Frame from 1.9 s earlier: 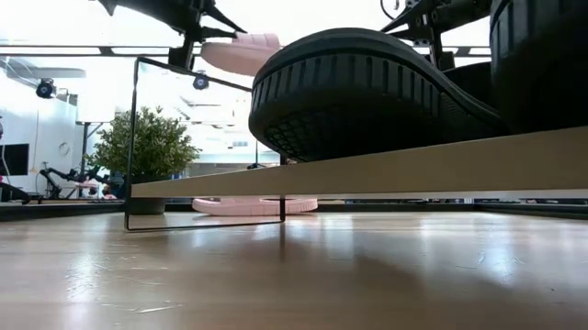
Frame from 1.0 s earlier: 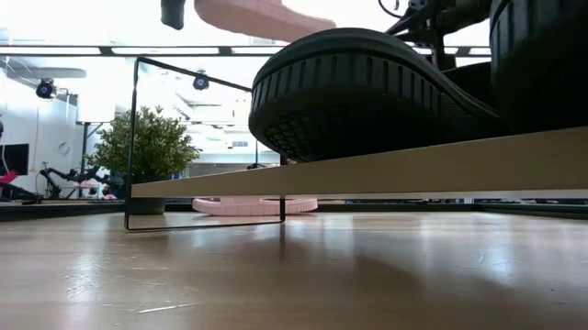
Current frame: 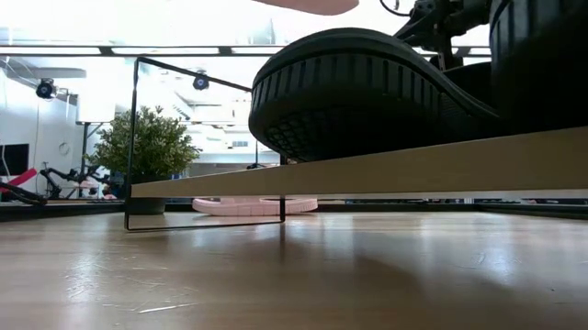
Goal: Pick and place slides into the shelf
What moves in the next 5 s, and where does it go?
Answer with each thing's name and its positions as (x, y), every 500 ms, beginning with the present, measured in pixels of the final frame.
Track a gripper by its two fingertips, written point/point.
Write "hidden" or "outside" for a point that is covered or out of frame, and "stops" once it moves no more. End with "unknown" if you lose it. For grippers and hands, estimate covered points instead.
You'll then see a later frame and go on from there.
pink slide sandal: (294, 1) (290, 3) (285, 6) (255, 18) (248, 25) (244, 32) (247, 48) (244, 75) (244, 86) (243, 96) (243, 104)
robot's left gripper: outside outside outside outside outside outside outside (266, 15)/(266, 15) (279, 26)/(279, 25) (282, 32)/(282, 32) (275, 45)/(276, 44)
robot's right gripper: (381, 47)/(381, 48) (379, 40)/(379, 40) (379, 40)/(379, 40) (379, 40)/(379, 40) (379, 41)/(379, 41) (378, 40)/(378, 40) (374, 18)/(374, 18) outside outside outside outside

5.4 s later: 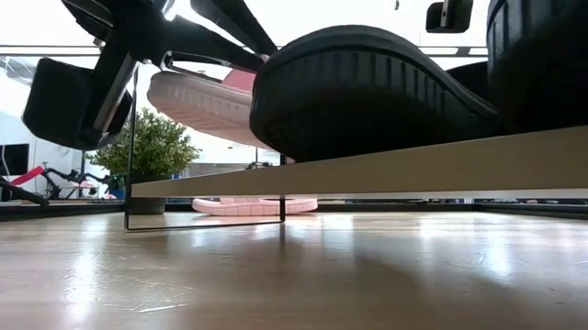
pink slide sandal: (243, 111) (239, 114) (235, 114) (235, 124) (234, 134) (234, 137) stops
robot's left gripper: (278, 43)/(278, 43) (278, 43)/(278, 43) (278, 43)/(281, 37) (273, 54)/(291, 20) (272, 71)/(293, 33) (274, 77)/(296, 41) (265, 82)/(289, 44) (216, 52)/(241, 15) outside outside (198, 42)/(212, 28)

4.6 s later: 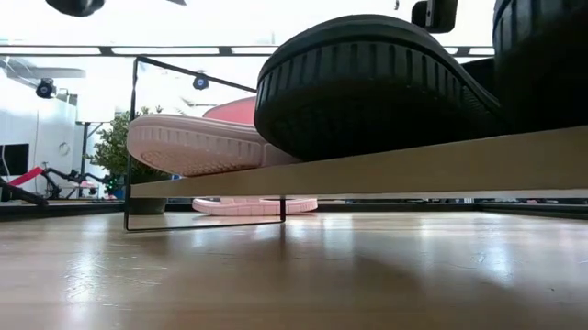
robot's left gripper: outside (199, 50)/(213, 37) (192, 74)/(205, 63) (196, 86)/(204, 71) (204, 102)/(211, 88) (210, 116)/(217, 104) (211, 154)/(220, 144) (219, 154)/(228, 143) (216, 165)/(225, 155) (210, 184)/(220, 175) (220, 187)/(229, 178)

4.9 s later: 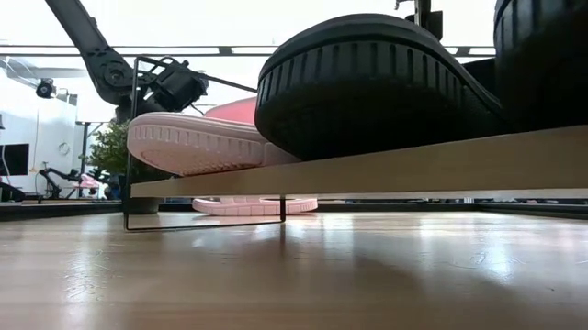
pink slide sandal: (254, 201) (259, 201) (259, 201) (259, 201) (259, 201) (259, 201) (259, 201) (264, 199) (269, 196) (272, 192) (277, 182)
robot's left gripper: (219, 185)/(228, 175) (226, 185)/(235, 176) (223, 189)/(232, 180) (228, 182)/(237, 172) (229, 183)/(238, 174) (219, 191)/(229, 182) (224, 190)/(233, 181) (231, 191)/(240, 182) (248, 182)/(254, 172) (252, 176)/(252, 175) (261, 138)/(262, 137)

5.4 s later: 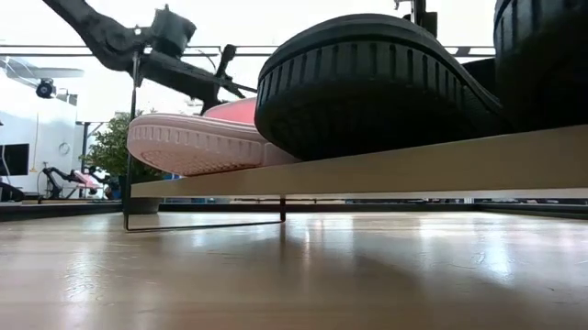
pink slide sandal: hidden hidden (269, 14) (260, 16) (257, 12) (261, 7) (267, 3) (275, 5) (271, 8) (259, 12) (262, 12)
robot's left gripper: (251, 103)/(251, 102) (230, 38)/(231, 37) outside outside outside outside outside outside outside outside outside
robot's right gripper: outside (350, 5)/(350, 5) (350, 5)/(350, 5) (350, 9)/(350, 9) (363, 24)/(363, 24) (369, 31)/(369, 31) (370, 33)/(370, 33) (370, 29)/(370, 30) (371, 28)/(371, 28) (373, 17)/(373, 17) outside

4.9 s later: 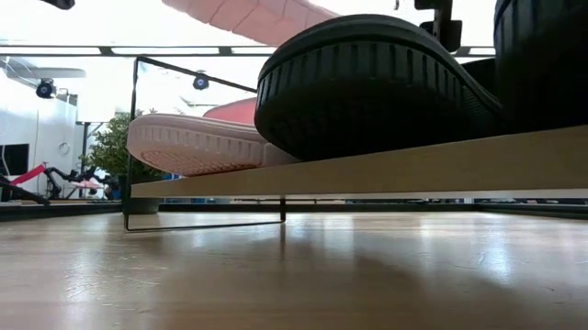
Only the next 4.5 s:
pink slide sandal: (258, 13) (277, 8) (296, 4) hidden hidden hidden hidden hidden hidden (314, 2)
robot's right gripper: outside outside/(341, 5) outside/(345, 26) outside/(324, 22) outside/(314, 4) outside/(314, 4) outside outside outside/(314, 0) (315, 20)/(316, 27)

